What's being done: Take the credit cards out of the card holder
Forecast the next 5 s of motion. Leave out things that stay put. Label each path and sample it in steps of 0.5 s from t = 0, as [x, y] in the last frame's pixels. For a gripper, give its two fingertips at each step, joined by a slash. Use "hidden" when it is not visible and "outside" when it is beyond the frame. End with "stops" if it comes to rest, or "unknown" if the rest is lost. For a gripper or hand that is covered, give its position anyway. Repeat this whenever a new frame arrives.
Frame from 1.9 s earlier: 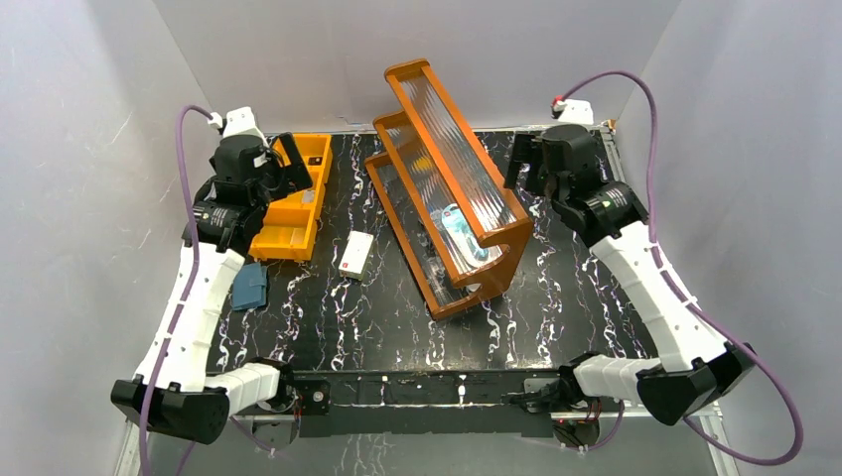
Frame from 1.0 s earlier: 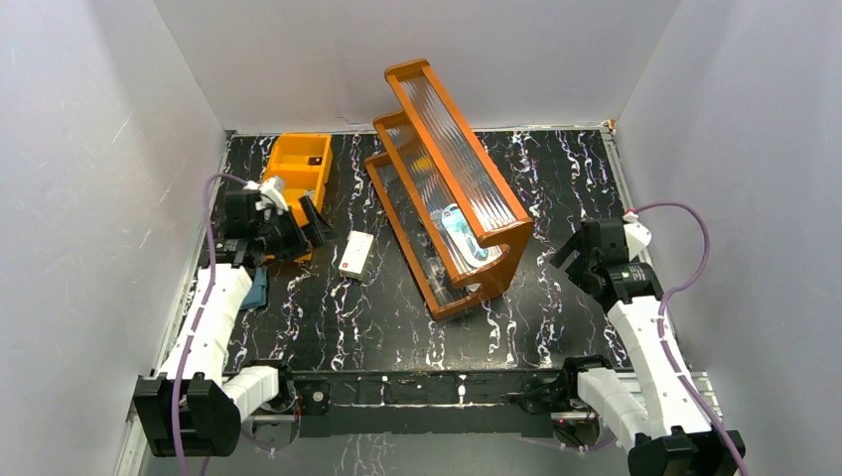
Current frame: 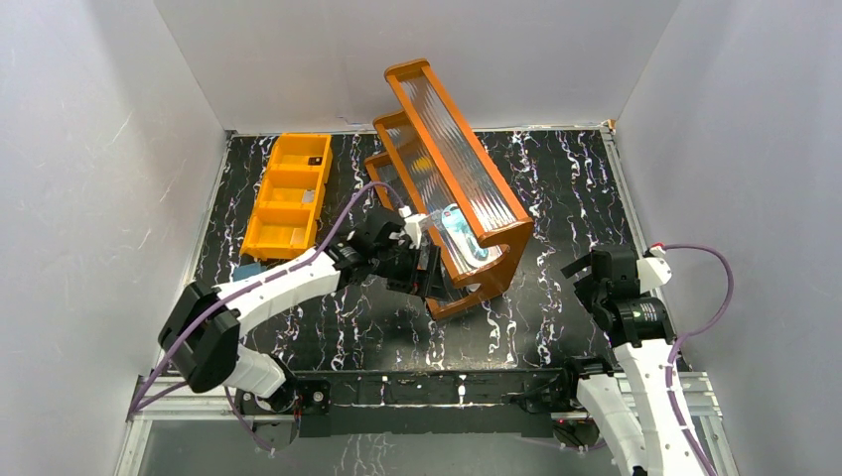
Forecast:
wooden tiered rack: [450, 191] [464, 185] [473, 182] [474, 181] [474, 181] [474, 181] [478, 176] [483, 171] stops
robot's left gripper: [425, 293]/[448, 298] [459, 286]/[482, 293] [475, 285]/[499, 296] [415, 273]/[446, 289] [354, 257]/[389, 257] [356, 261]/[391, 260] [355, 262]/[390, 262] [351, 264]/[386, 263] [341, 264]/[378, 264] [332, 261]/[370, 259] [317, 260]/[356, 256]
robot's right gripper: [571, 270]/[595, 305] [573, 270]/[597, 304] [574, 267]/[599, 301] [535, 280]/[559, 309] [508, 286]/[526, 314] [527, 270]/[539, 301] [541, 254]/[554, 286] [579, 234]/[593, 267] [548, 267]/[560, 295] [484, 299]/[506, 315] [446, 270]/[477, 277]

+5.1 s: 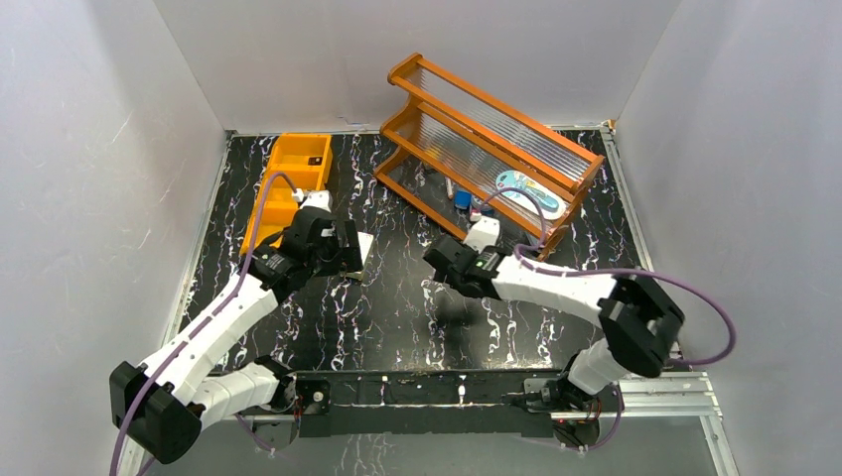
wooden tiered rack: [485, 168] [485, 168] [502, 138] [507, 127] [512, 118] stops
orange three-compartment bin: [289, 196] [289, 196] [289, 196] [289, 196] [289, 196] [289, 196] [294, 203] [317, 219] [348, 234] [377, 242] [379, 242]
small white box: [355, 254] [355, 254] [355, 254] [355, 254] [355, 254] [355, 254] [355, 254] [372, 253] [410, 246] hidden [439, 230]
robot's left gripper: [321, 260]/[359, 257] [310, 254]/[350, 248] [315, 237]/[355, 232] [319, 227]/[359, 223] [295, 223]/[333, 215] [291, 229]/[326, 219] [309, 243]/[341, 234] [339, 255]/[366, 246] [383, 263]/[411, 257] [442, 256]/[470, 252] [442, 244]/[472, 242]
robot's right gripper: [447, 272]/[477, 281] [449, 261]/[479, 264] [491, 229]/[520, 236] [509, 205]/[537, 214] [510, 200]/[538, 210] [495, 225]/[523, 238] [459, 245]/[486, 257] [457, 246]/[484, 259] [478, 242]/[507, 258] [518, 245]/[544, 268] [501, 245]/[523, 267]

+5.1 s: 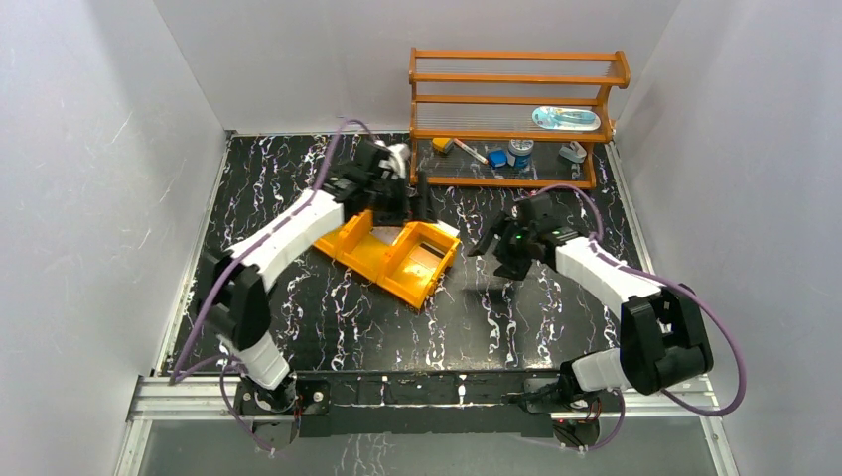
orange three-compartment bin: [379, 242] [375, 242] [386, 242] [409, 241] [412, 241] [412, 241] [420, 238] stops
small white box: [439, 230] [438, 228] [443, 220] [448, 208] stops
blue card holder: hidden [251, 292] [251, 292] [251, 292] [252, 292] [253, 292] [268, 291] [291, 289] [292, 289] [322, 311] [342, 332]
robot's left gripper: [405, 223]/[437, 220] [299, 217]/[333, 204] [278, 221]/[313, 206] [245, 250]/[279, 228] [229, 288]/[256, 263] [241, 291]/[266, 269] [264, 289]/[285, 264] [277, 287]/[301, 264] [279, 283]/[303, 268] [321, 304]/[340, 294] [327, 302]/[353, 288]
robot's right gripper: [469, 253]/[494, 271] [428, 261]/[457, 275] [453, 255]/[476, 265] [476, 233]/[500, 245] [470, 232]/[499, 244] [474, 237]/[501, 246] [489, 233]/[515, 240] [484, 229]/[513, 238] [486, 247]/[515, 257] [484, 269]/[510, 281] [456, 299]/[478, 310]

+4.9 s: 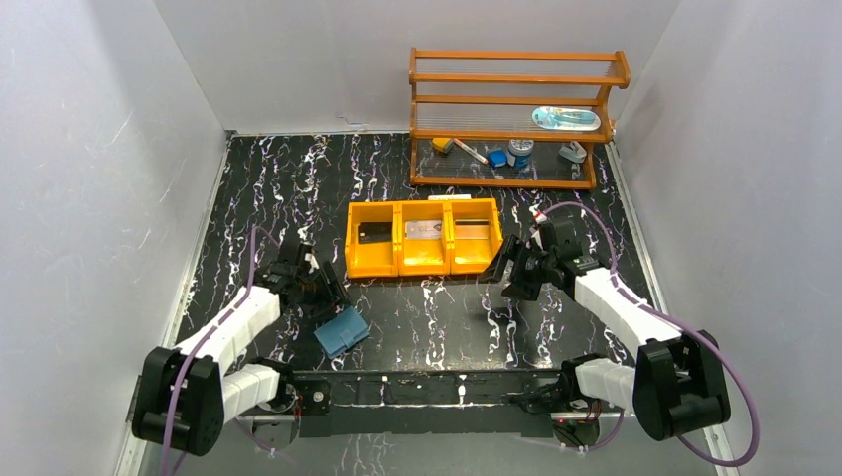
blue card holder: [342, 331] [344, 334] [344, 335] [339, 335] [345, 335] [349, 337] [397, 323] [455, 305] [451, 312] [443, 321] [441, 324]
robot's left gripper: [336, 314]/[353, 303] [309, 288]/[339, 271] [314, 310]/[339, 293] [322, 314]/[345, 297] [333, 324]/[354, 308] [341, 324]/[358, 310] [331, 298]/[356, 283] [322, 295]/[351, 282] [309, 295]/[339, 279] [298, 298]/[329, 277] [330, 295]/[356, 280]
robot's right gripper: [479, 278]/[502, 291] [423, 317]/[445, 326] [373, 329]/[391, 339] [359, 336]/[366, 342] [366, 324]/[374, 330] [364, 331]/[371, 336] [406, 304]/[408, 304] [470, 292]/[472, 292] [462, 300]/[463, 300] [426, 311]/[435, 307] [426, 305]/[445, 302]

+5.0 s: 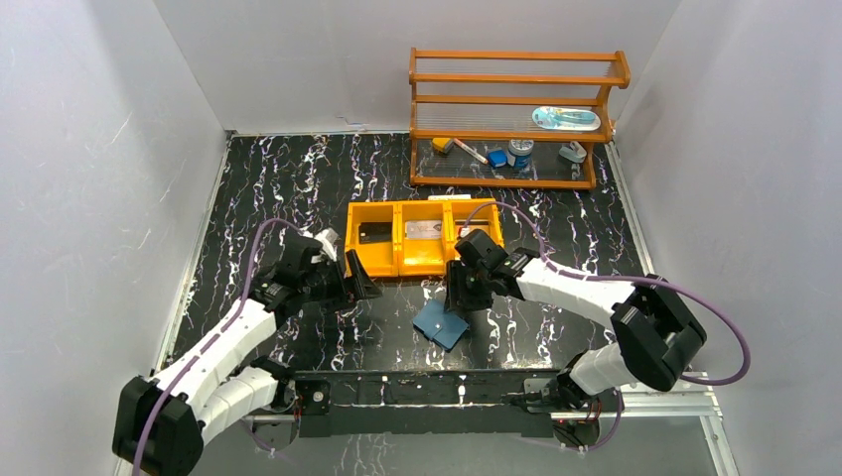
robot's left gripper: [358, 303]/[381, 294] [386, 318]/[409, 314] [411, 320]/[432, 321] [420, 326]/[439, 331] [420, 327]/[432, 330] [418, 327]/[428, 330] [417, 326]/[426, 327] [416, 324]/[420, 325] [406, 325]/[425, 328] [405, 326]/[420, 328] [405, 318]/[420, 320]
robot's right gripper: [444, 309]/[462, 309] [444, 320]/[460, 321] [450, 329]/[458, 332] [450, 328]/[458, 333] [449, 328]/[457, 333] [445, 327]/[453, 332] [448, 327]/[456, 330] [446, 325]/[455, 330] [445, 324]/[456, 329] [443, 322]/[454, 327] [428, 322]/[435, 326]

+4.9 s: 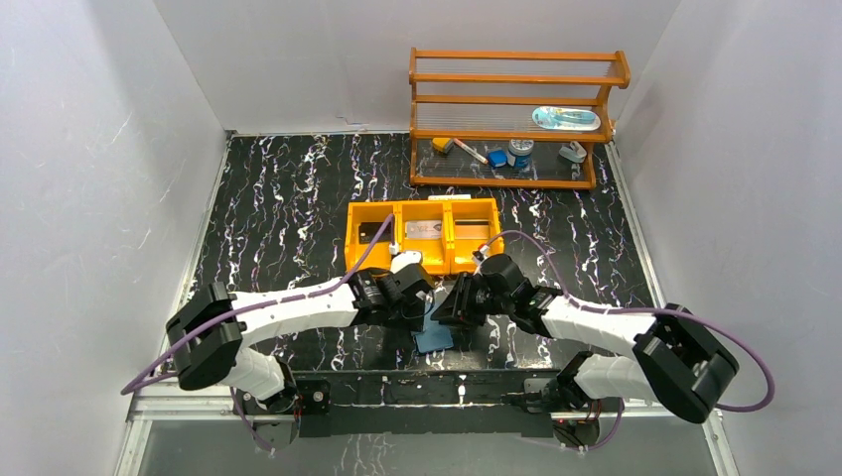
blue card holder: [432, 329] [432, 329] [432, 329] [432, 329] [433, 329] [433, 329] [433, 327] [432, 325] [427, 322] [420, 322] [414, 323]
robot's left gripper: [404, 321]/[419, 323] [405, 319]/[423, 322] [407, 322]/[426, 326] [406, 327]/[421, 330] [398, 328]/[411, 331] [406, 326]/[412, 327] [406, 327]/[406, 327] [416, 312]/[416, 312] [423, 302]/[423, 302] [396, 307]/[396, 307] [368, 325]/[368, 325]
robot's right gripper: [432, 316]/[440, 320] [431, 322]/[438, 327] [439, 325]/[444, 329] [439, 325]/[444, 329] [439, 325]/[444, 329] [439, 325]/[443, 329] [436, 324]/[443, 329] [436, 309]/[450, 316] [449, 301]/[466, 308] [436, 305]/[450, 311] [427, 315]/[438, 320]

